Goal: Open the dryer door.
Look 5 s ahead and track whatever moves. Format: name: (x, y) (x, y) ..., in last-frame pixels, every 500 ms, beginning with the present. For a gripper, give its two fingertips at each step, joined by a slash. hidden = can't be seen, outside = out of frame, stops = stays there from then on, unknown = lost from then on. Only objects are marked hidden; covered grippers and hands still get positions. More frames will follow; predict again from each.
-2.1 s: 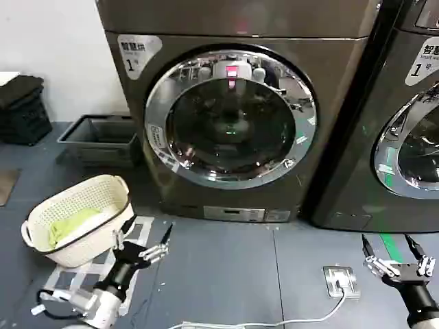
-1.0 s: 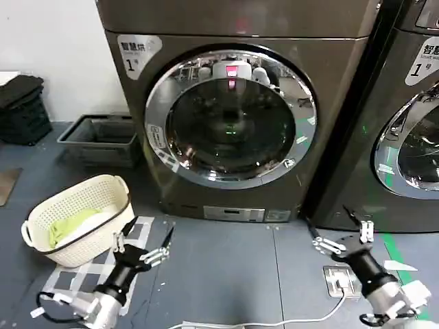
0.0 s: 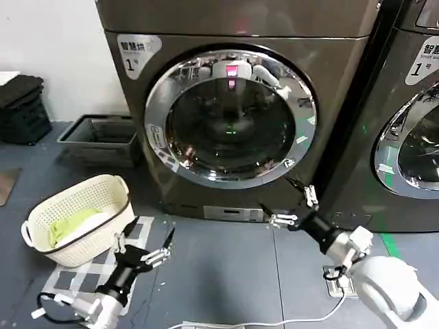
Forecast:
right gripper: (259, 203)/(286, 178) (238, 186)/(265, 162) (215, 180)/(243, 155) (191, 173)/(217, 147) (181, 164)/(208, 140) (173, 158)/(201, 137) (164, 157)/(194, 135) (155, 158)/(184, 135) (145, 160)/(174, 135) (141, 156)/(170, 132) (140, 155)/(169, 131)

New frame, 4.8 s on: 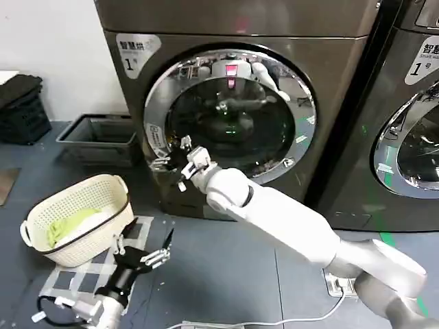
round chrome and glass dryer door: (230, 119) (230, 119) (230, 119) (230, 119) (226, 121) (219, 124) (213, 126) (211, 130) (211, 136) (214, 143) (222, 154)
left gripper: (137, 217)/(174, 228) (137, 218)/(174, 229) (138, 218)/(174, 229) (138, 218)/(174, 230) (138, 218)/(174, 230) (110, 215)/(148, 225) (82, 212)/(122, 221) (72, 197)/(111, 205) (65, 180)/(104, 187) (69, 162)/(104, 171) (100, 156)/(132, 169)
right gripper: (141, 156)/(170, 132) (139, 154)/(167, 131) (140, 156)/(167, 132) (140, 158)/(165, 136) (136, 167)/(161, 141) (129, 179)/(156, 147) (122, 191)/(150, 154) (124, 206)/(151, 165) (129, 222)/(155, 179) (137, 237)/(160, 191) (154, 259)/(171, 207)

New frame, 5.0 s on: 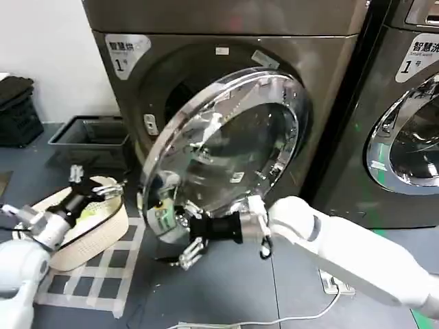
round chrome and glass dryer door: (222, 154) (233, 165) (244, 174) (254, 182) (260, 186) (282, 197) (305, 204) (340, 208) (365, 206) (388, 202) (394, 170)
left gripper: (100, 156)/(132, 169) (122, 152)/(153, 167) (161, 158)/(187, 186) (200, 164)/(221, 205) (225, 169)/(236, 215) (242, 174)/(256, 218) (260, 174)/(277, 216) (280, 177)/(297, 217) (298, 175)/(315, 212) (315, 170)/(333, 206) (329, 167)/(354, 197)
right gripper: (154, 259)/(171, 207) (176, 282)/(189, 223) (221, 275)/(231, 220) (265, 267)/(273, 217) (328, 255)/(335, 212) outside outside outside outside outside outside

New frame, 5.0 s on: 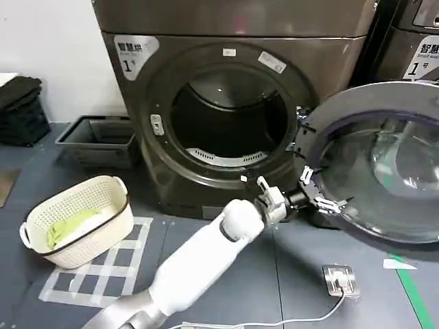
round chrome and glass dryer door: (394, 170) (392, 160) (393, 165) stops
left gripper: (329, 167)/(354, 197) (329, 171)/(355, 202) (276, 175)/(299, 209) (171, 169)/(200, 186) (120, 167)/(148, 179) (69, 164)/(96, 171) (53, 184)/(79, 180) (38, 203)/(62, 189) (32, 211)/(58, 193) (30, 221)/(53, 199) (30, 223)/(55, 201)

